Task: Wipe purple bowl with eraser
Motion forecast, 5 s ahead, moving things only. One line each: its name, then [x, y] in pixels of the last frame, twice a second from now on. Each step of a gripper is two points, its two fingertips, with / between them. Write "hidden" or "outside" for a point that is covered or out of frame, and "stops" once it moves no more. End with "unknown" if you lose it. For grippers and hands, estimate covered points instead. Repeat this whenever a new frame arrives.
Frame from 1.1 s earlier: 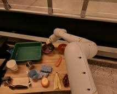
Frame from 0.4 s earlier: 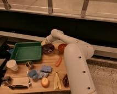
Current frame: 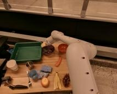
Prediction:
dark eraser: [46, 49] [48, 47] [46, 46] [44, 48] [48, 48] [48, 46] [47, 47] [49, 47] [47, 47] [45, 48] [47, 49]
robot's right gripper: [44, 45]/[45, 45] [48, 43]/[49, 43] [45, 42]/[45, 42] [43, 44]/[43, 44] [48, 44]/[49, 44] [47, 42]/[47, 41] [45, 43]/[46, 43] [49, 44]/[50, 43] [45, 42]/[46, 42] [45, 45]/[45, 45] [47, 44]/[48, 44]

